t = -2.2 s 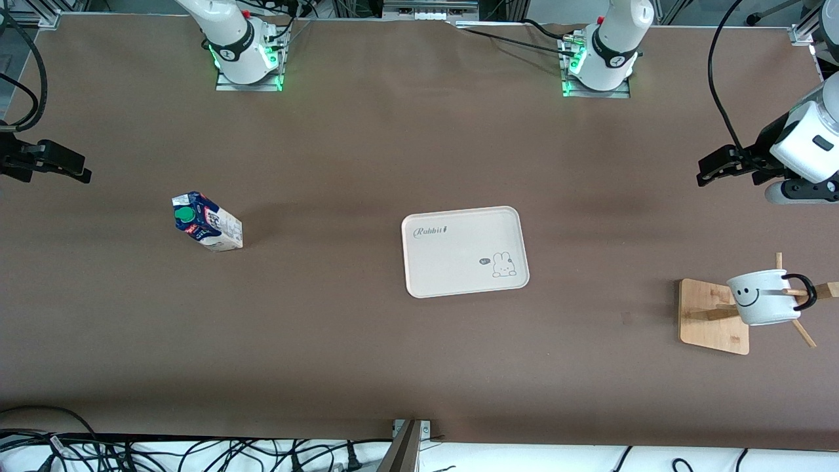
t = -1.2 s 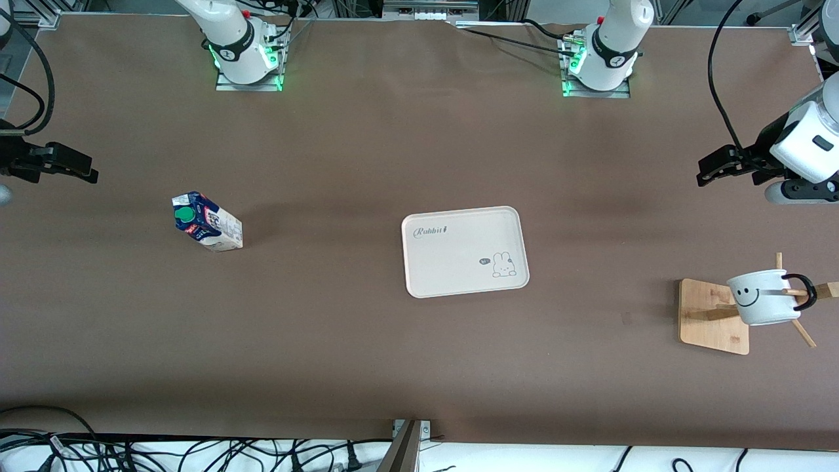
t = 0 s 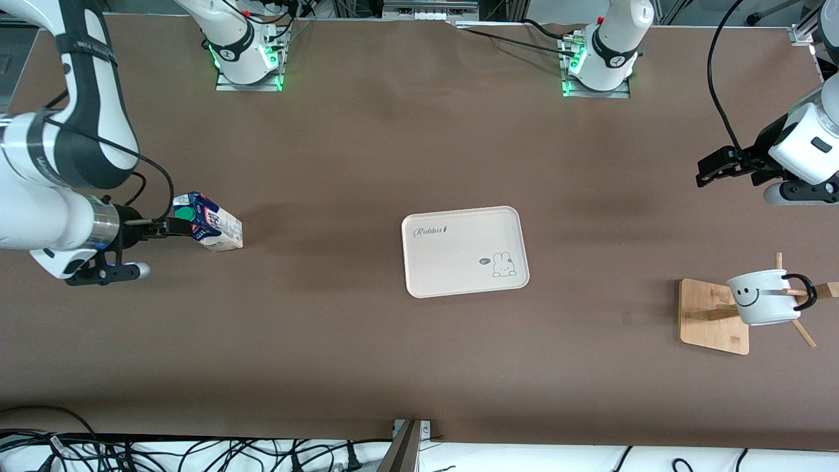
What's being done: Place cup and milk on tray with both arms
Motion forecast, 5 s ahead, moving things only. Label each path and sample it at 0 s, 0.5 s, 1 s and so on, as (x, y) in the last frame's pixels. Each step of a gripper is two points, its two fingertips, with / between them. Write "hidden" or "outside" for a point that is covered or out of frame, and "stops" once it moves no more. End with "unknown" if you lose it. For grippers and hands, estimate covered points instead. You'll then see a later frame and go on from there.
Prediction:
blue and white milk carton: (208, 222) (208, 222) (208, 222) (208, 222) (208, 222) (208, 222) (208, 223) (207, 222) (206, 220) (220, 214) (269, 212)
robot's right gripper: (147, 235)/(188, 231) (162, 238)/(201, 234) (165, 228)/(204, 224) (170, 227)/(207, 220) (170, 223)/(207, 216) (169, 220)/(206, 213) (175, 218)/(204, 213) (183, 216)/(199, 213) (175, 211)/(192, 208) (186, 203)/(203, 199) (244, 197)/(263, 194)

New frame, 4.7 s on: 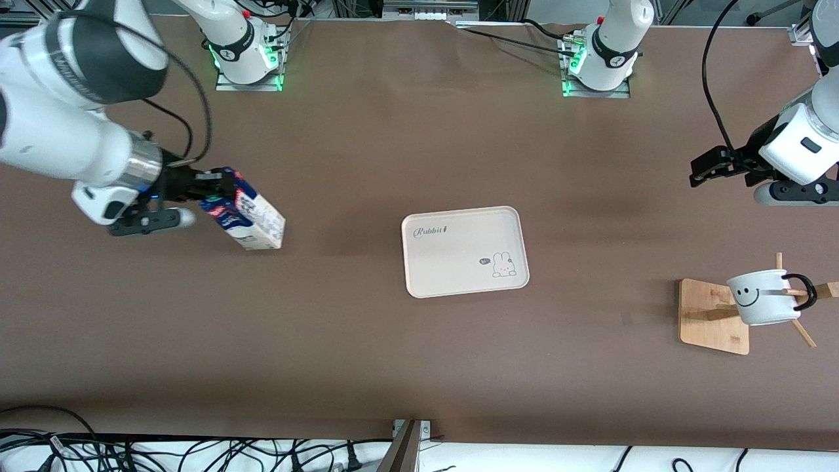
blue and white milk carton: (245, 211) (290, 212) (338, 214) (365, 203) (390, 198) (420, 215) (430, 214) (429, 223) (424, 232) stops
robot's left gripper: (694, 182)/(744, 182) (694, 182)/(745, 182) (696, 182)/(747, 182) (696, 182)/(747, 182) (696, 182)/(747, 182) (696, 182)/(747, 182) (696, 182)/(747, 182) (700, 193)/(752, 193) (688, 202)/(739, 206) (669, 221)/(716, 228) (671, 243)/(717, 248)
robot's right gripper: (214, 199)/(231, 196) (263, 197)/(282, 194) (314, 193)/(333, 193) (353, 188)/(371, 185) (372, 180)/(391, 175) (401, 200)/(418, 196) (417, 195)/(434, 191) (413, 205)/(430, 201) (404, 216)/(422, 213) (408, 222)/(424, 218) (403, 226)/(420, 222)

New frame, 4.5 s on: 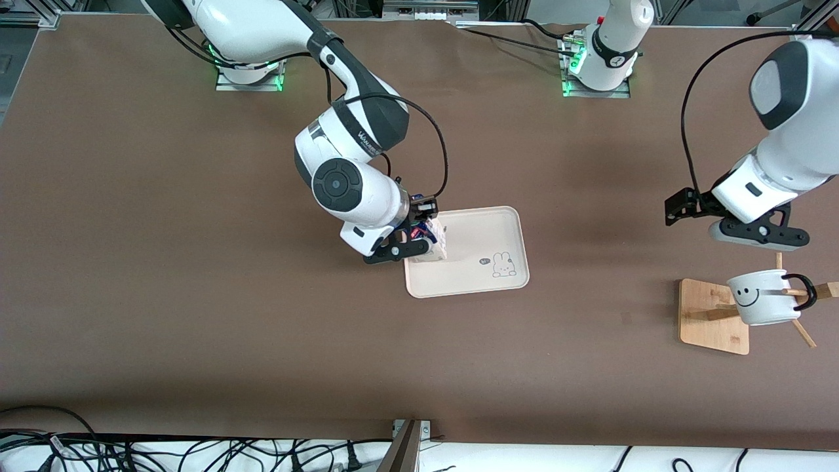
white smiley mug: (768, 298) (768, 298) (768, 298) (768, 299) (769, 300) (770, 301) (775, 304) (768, 306) (720, 311) (635, 296) (552, 269)
robot's left gripper: (669, 222)/(715, 229) (672, 243)/(718, 249) (691, 259)/(740, 265) (688, 275)/(737, 280) (705, 280)/(756, 284) (722, 282)/(769, 286) (735, 287)/(755, 289) (734, 289)/(739, 290) (692, 293)/(697, 293) (620, 268)/(624, 269) (531, 239)/(535, 240)
robot's right gripper: (408, 222)/(424, 218) (403, 226)/(419, 223) (406, 229)/(423, 226) (399, 230)/(434, 224) (406, 224)/(444, 221) (398, 198)/(442, 196) (320, 197)/(367, 202) (233, 224)/(280, 237) (167, 231)/(216, 244) (124, 217)/(176, 228) (97, 225)/(153, 225)

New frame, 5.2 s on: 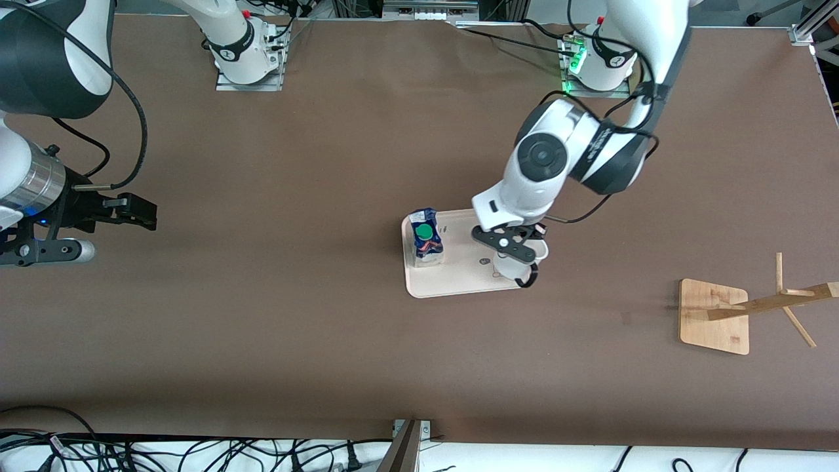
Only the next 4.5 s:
white smiley mug: (519, 258) (514, 252) (509, 245) stops
robot's left gripper: (508, 232)/(512, 233) (482, 210)/(485, 212) (489, 216)/(492, 218) (489, 220)/(492, 221) (490, 222)/(499, 226) (486, 223)/(512, 234) (530, 242)/(572, 251) (652, 222)/(699, 224) (697, 179)/(746, 179) (697, 180)/(746, 180)
robot's right gripper: (95, 226)/(151, 225) (93, 227)/(149, 225) (68, 228)/(123, 228) (48, 212)/(106, 210) (58, 206)/(116, 203) (65, 203)/(118, 205) (63, 186)/(116, 189) (36, 191)/(91, 192) (30, 172)/(86, 172) (32, 174)/(88, 174)

